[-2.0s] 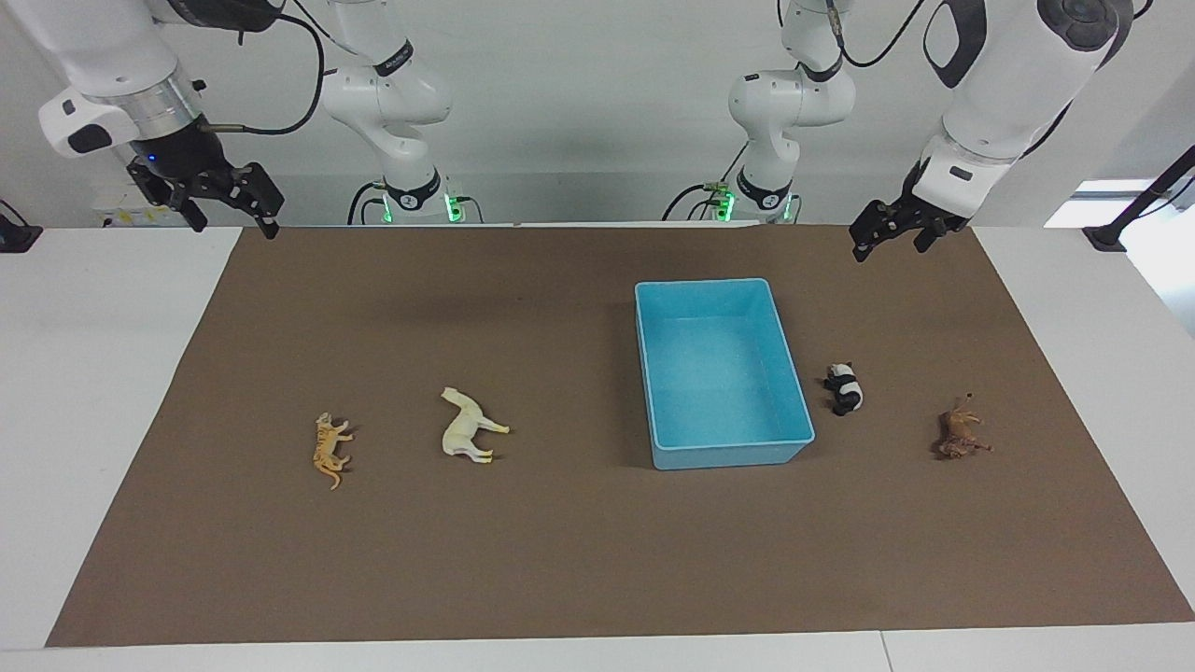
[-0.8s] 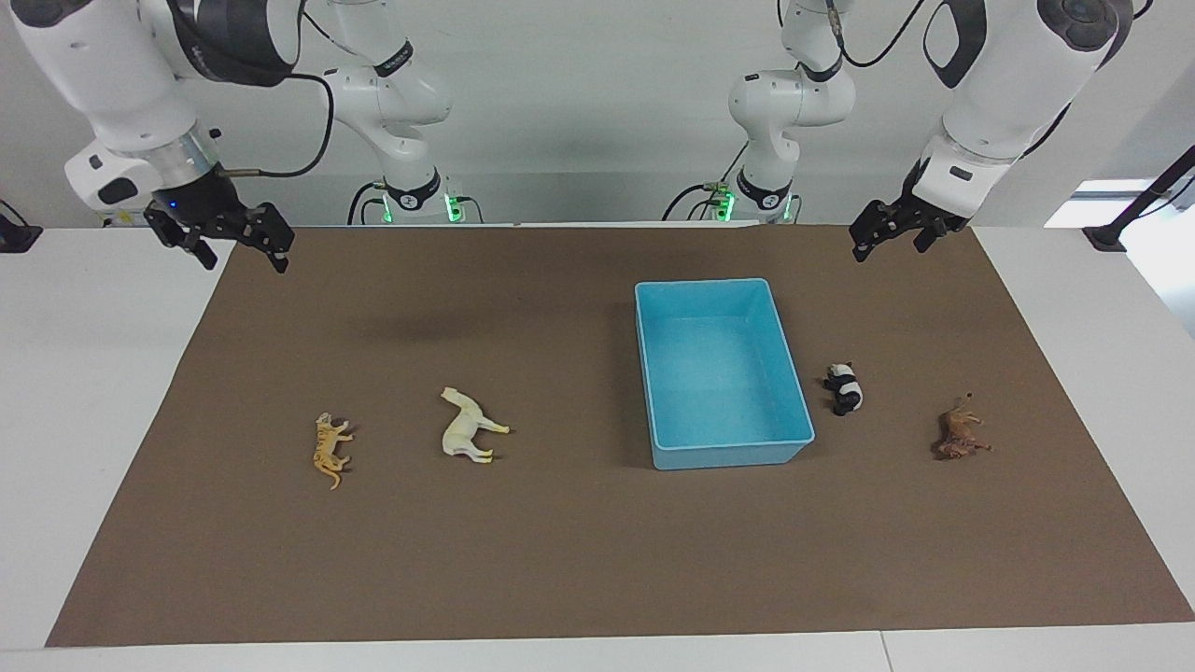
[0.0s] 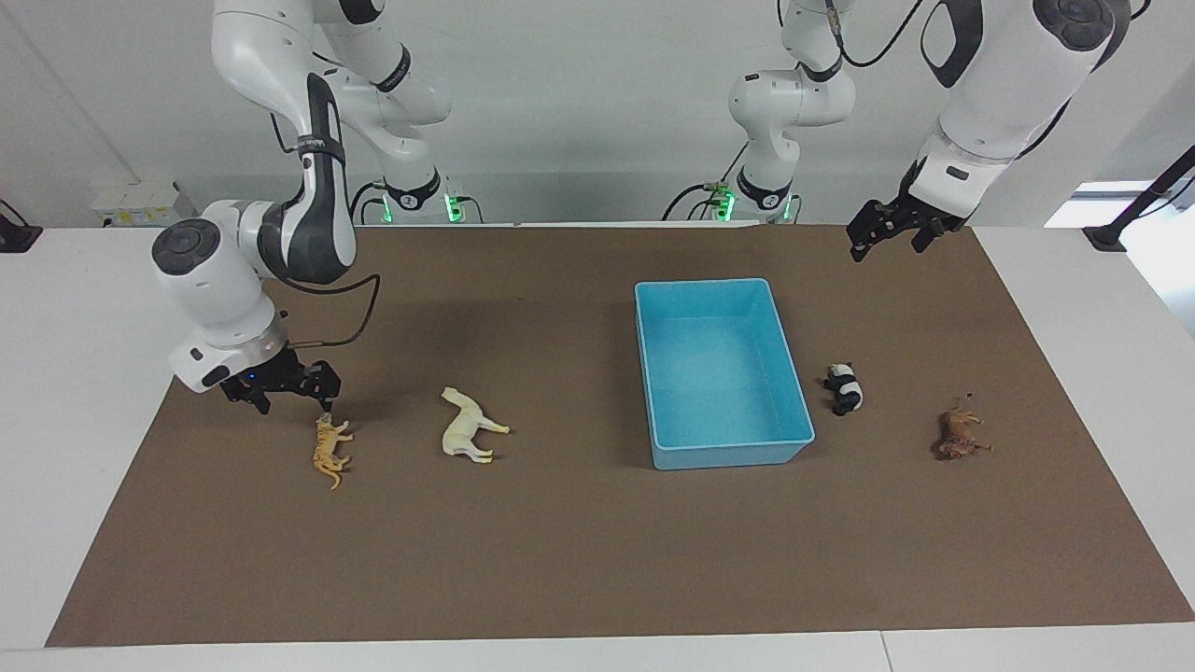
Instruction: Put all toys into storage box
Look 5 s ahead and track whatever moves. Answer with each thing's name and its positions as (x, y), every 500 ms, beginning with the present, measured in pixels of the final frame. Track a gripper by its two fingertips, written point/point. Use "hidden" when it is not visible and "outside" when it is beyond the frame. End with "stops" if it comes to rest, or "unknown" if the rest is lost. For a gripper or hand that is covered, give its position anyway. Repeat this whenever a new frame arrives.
orange toy tiger: (331, 448) (331, 448) (331, 448) (331, 448) (331, 450) (331, 452) (317, 436) (347, 394) (456, 343) (615, 316) (685, 348)
toy panda: (844, 388) (844, 388) (844, 388) (844, 388) (844, 388) (847, 389) (853, 386) (825, 388) (751, 407) (738, 411) (738, 411)
robot's left gripper: (859, 256)/(916, 246) (864, 263)/(920, 253) (881, 311)/(937, 306) (856, 383)/(907, 379) (836, 397)/(883, 393) (836, 400)/(868, 397) (864, 396)/(891, 393) (780, 393)/(807, 385) (751, 396)/(794, 381) (868, 410)/(925, 406) (941, 452)/(1002, 458)
robot's right gripper: (267, 411)/(325, 409) (278, 438)/(335, 435) (292, 451)/(349, 447) (295, 453)/(348, 448) (312, 453)/(345, 450) (321, 453)/(339, 451) (304, 442)/(324, 440) (296, 390)/(318, 387) (424, 345)/(446, 343) (603, 317)/(624, 314) (678, 354)/(695, 351)

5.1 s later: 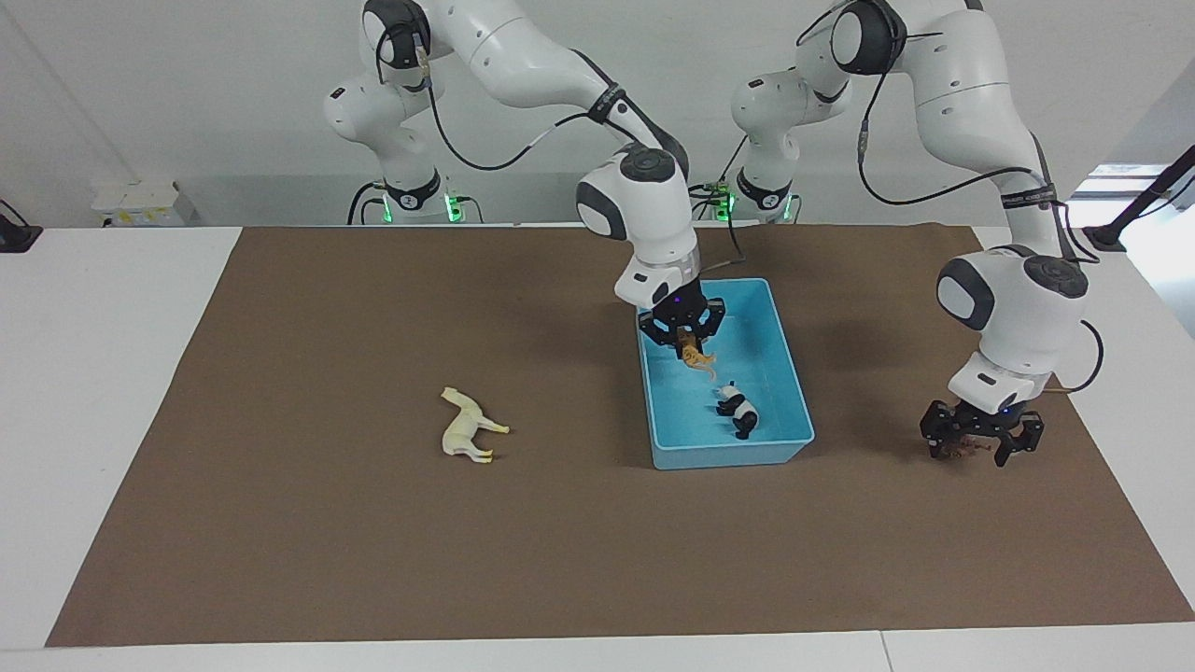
cream toy horse: (469, 427) (469, 427) (469, 427) (469, 427) (469, 427) (468, 428) (490, 415) (562, 372) (698, 348) (706, 388) (706, 388)
brown toy lion: (960, 435) (958, 435) (955, 436) (948, 440) (885, 437) (743, 413) (690, 405) (683, 405) stops
robot's left gripper: (939, 454)/(1000, 460) (959, 443)/(1019, 449) (933, 439)/(990, 445) (935, 442)/(974, 447) (886, 449)/(926, 447) (716, 404)/(753, 398) (762, 367)/(815, 353) (861, 311)/(918, 302) (873, 271)/(935, 264) (892, 274)/(953, 270) (884, 283)/(945, 279)
robot's right gripper: (681, 358)/(698, 354) (659, 335)/(713, 335) (533, 366)/(592, 379) (441, 405)/(492, 423) (434, 416)/(482, 432) (434, 422)/(481, 436) (451, 427)/(474, 434) (505, 380)/(530, 385) (684, 352)/(709, 349) (695, 331)/(747, 332) (550, 346)/(611, 356)

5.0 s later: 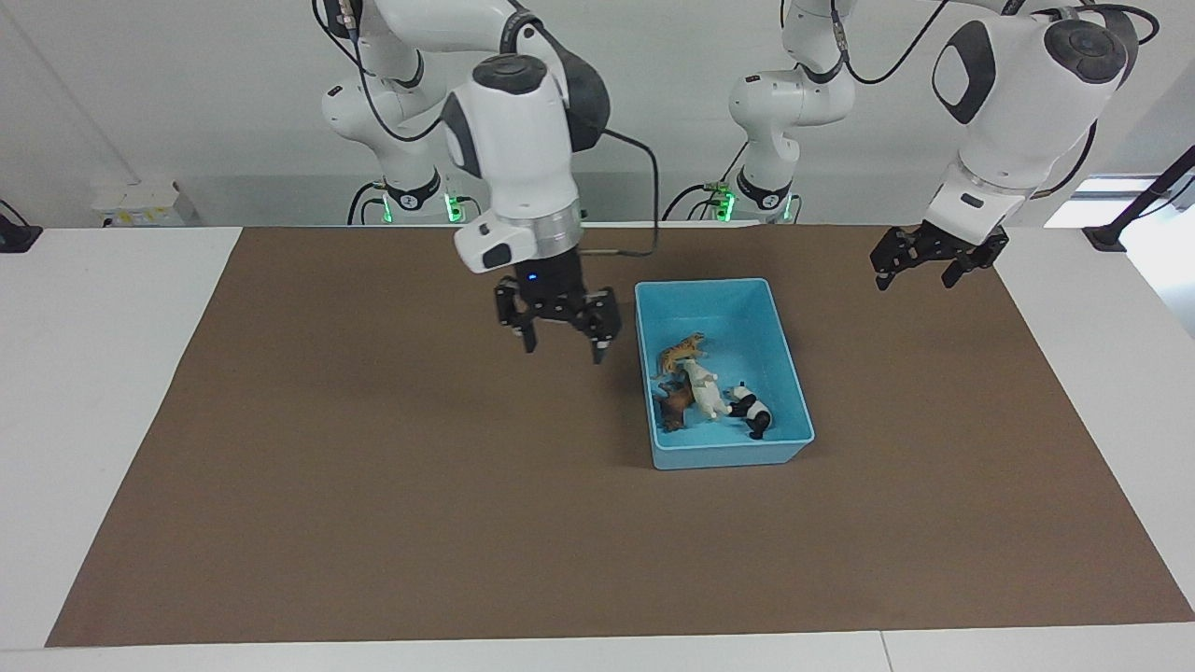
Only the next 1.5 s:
robot's right gripper: (541, 348)/(603, 358) (316, 409)/(382, 415) (227, 329)/(293, 332) (191, 249)/(260, 247)

